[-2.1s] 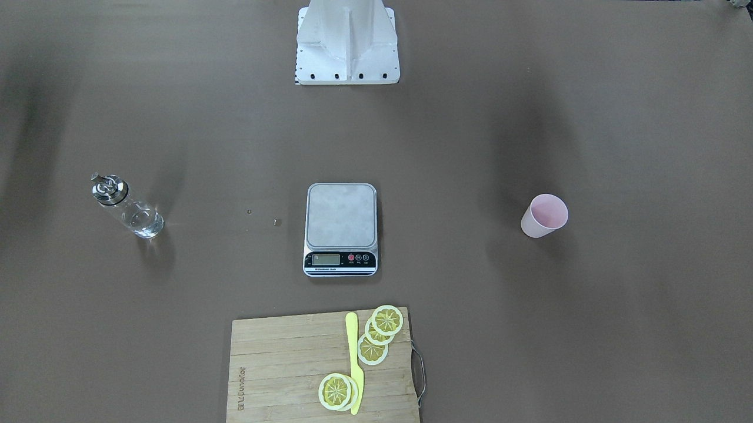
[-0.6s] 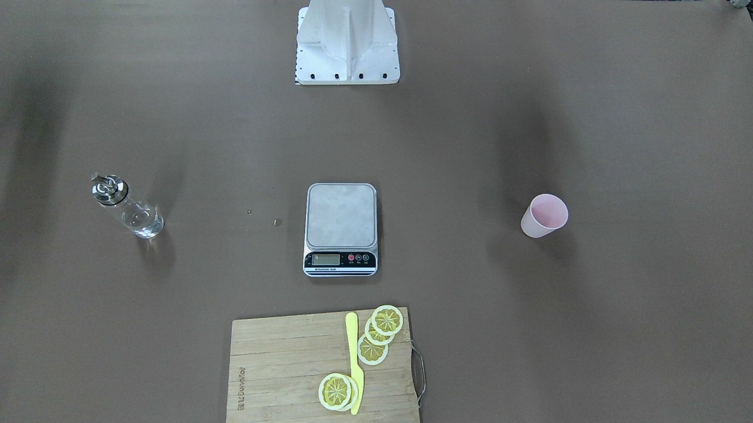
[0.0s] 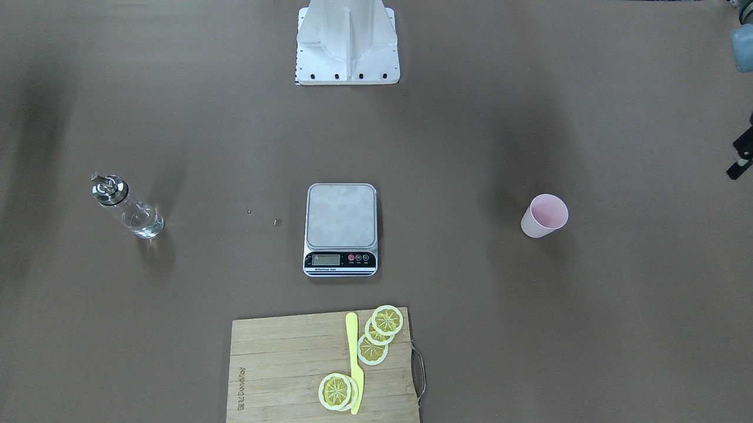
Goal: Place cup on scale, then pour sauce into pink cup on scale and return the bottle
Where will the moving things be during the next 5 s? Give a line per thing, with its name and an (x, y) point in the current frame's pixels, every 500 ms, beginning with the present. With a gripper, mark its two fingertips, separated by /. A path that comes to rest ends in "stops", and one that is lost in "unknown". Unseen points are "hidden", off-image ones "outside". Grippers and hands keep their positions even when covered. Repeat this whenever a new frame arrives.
pink cup: (544, 216) (544, 216) (544, 216) (542, 216) (538, 215) (533, 213) (503, 210) (443, 204) (384, 198) (360, 198) (352, 201)
robot's left gripper: outside/(730, 179) (655, 202)/(614, 197) (600, 212)/(566, 210) (577, 223)/(563, 223) (568, 221)/(560, 221) (563, 220)/(559, 219) (540, 218)/(539, 218) (470, 212)/(470, 212) (399, 197)/(399, 197) (376, 201)/(375, 201) (369, 199)/(368, 199)

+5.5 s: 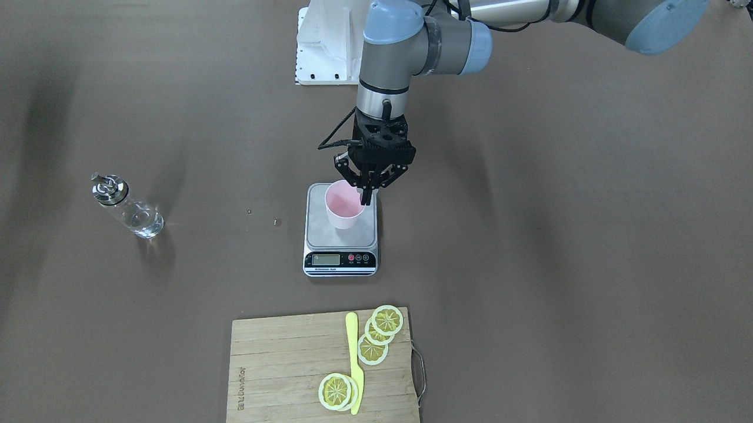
robot's left gripper: (365, 203)/(365, 203) (363, 209)/(362, 209) (362, 210)/(362, 210) (363, 210)/(361, 210) (365, 210)/(362, 210) (365, 209)/(358, 208) (377, 198)/(346, 194) (457, 184)/(405, 176) (632, 199)/(575, 184) outside/(725, 178) outside
robot's right gripper: outside outside outside outside outside outside outside outside (18, 171)/outside (72, 160)/(29, 168) (135, 163)/(92, 167)

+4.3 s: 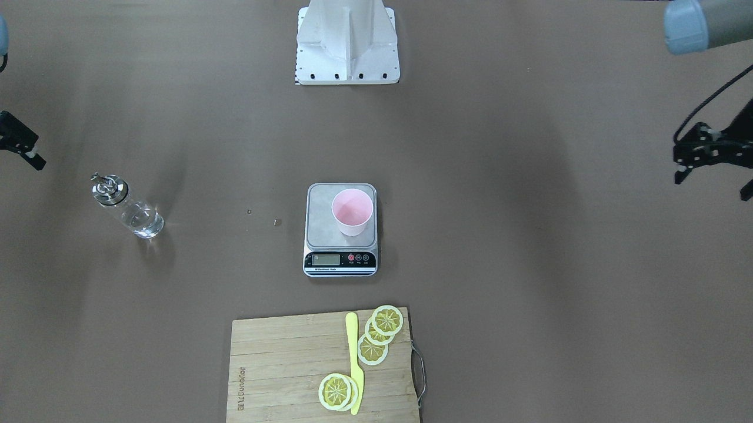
robot's left gripper: (739, 197)/(678, 182) outside/(748, 173) outside outside stops
robot's right gripper: (41, 167)/outside (113, 160)/(71, 165) (147, 165)/(105, 167) (150, 169)/(106, 171) (157, 175)/(113, 177) (164, 184)/(121, 185) (162, 191)/(119, 194) (158, 193)/(114, 197) (156, 200)/(111, 203) (162, 217)/(116, 219) (162, 220)/(116, 225)

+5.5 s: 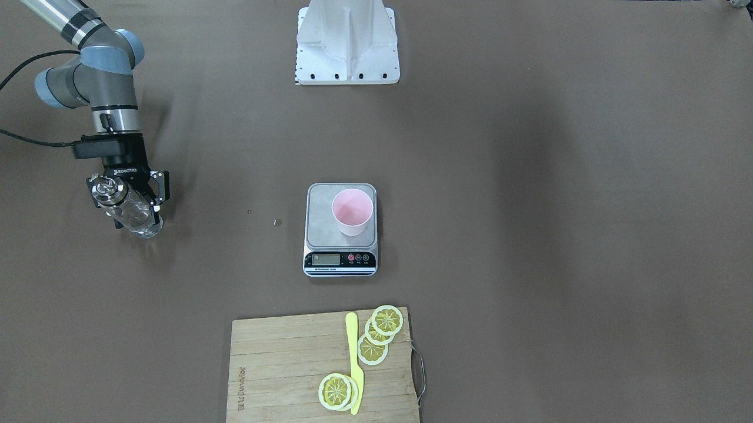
clear glass bottle with metal spout: (128, 208) (130, 205) (133, 203) (136, 202) (142, 201) (168, 203) (187, 199) (205, 193) (225, 182) (245, 172) (260, 173)
robot's right gripper: (155, 225)/(123, 228) (158, 222)/(126, 226) (159, 220)/(125, 224) (163, 218)/(129, 224) (167, 221)/(132, 224) (184, 223)/(147, 222) (209, 221)/(174, 215) (218, 208)/(185, 198) (223, 198)/(192, 186) (238, 194)/(210, 181) (250, 193)/(225, 181)

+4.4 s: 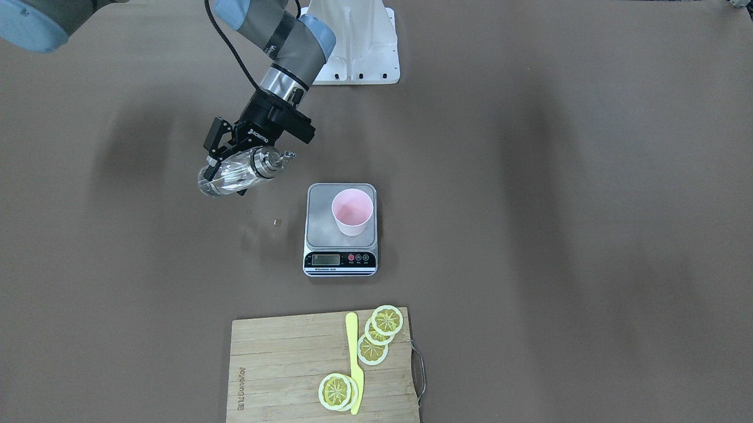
clear glass bottle with metal spout: (242, 172) (258, 173) (266, 179) (267, 185) (266, 190) (260, 192) (255, 191) (256, 190) (259, 190) (261, 188) (262, 183)
robot's right gripper: (235, 193)/(207, 180) (249, 193)/(224, 181) (253, 198)/(230, 186) (254, 204)/(232, 192) (250, 207)/(230, 195) (239, 209)/(220, 197) (235, 205)/(219, 193) (235, 203)/(219, 191) (235, 200)/(222, 188) (238, 201)/(227, 188) (240, 198)/(230, 185)

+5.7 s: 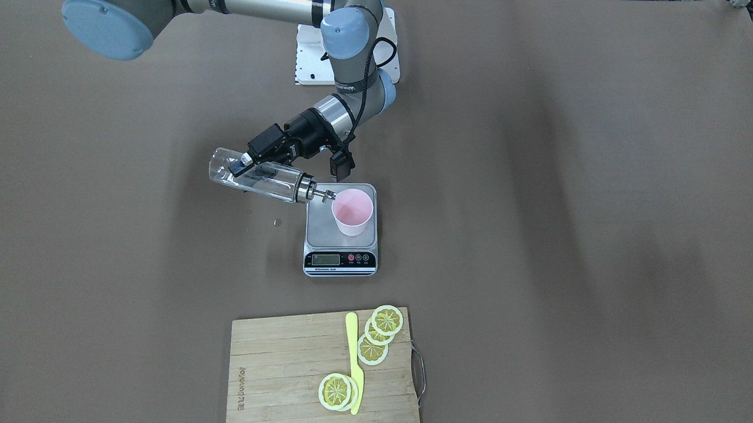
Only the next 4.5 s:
clear glass bottle with metal spout: (264, 176) (263, 175) (263, 173) (263, 172) (263, 172) (267, 172) (272, 175) (274, 178) (251, 176) (244, 177)
robot's right gripper: (238, 187)/(230, 174) (238, 183)/(231, 169) (236, 181)/(229, 167) (236, 181)/(229, 167) (236, 181)/(228, 167) (241, 183)/(231, 167) (253, 190)/(240, 174) (251, 194)/(230, 179) (245, 195)/(215, 183) (237, 201)/(201, 195)

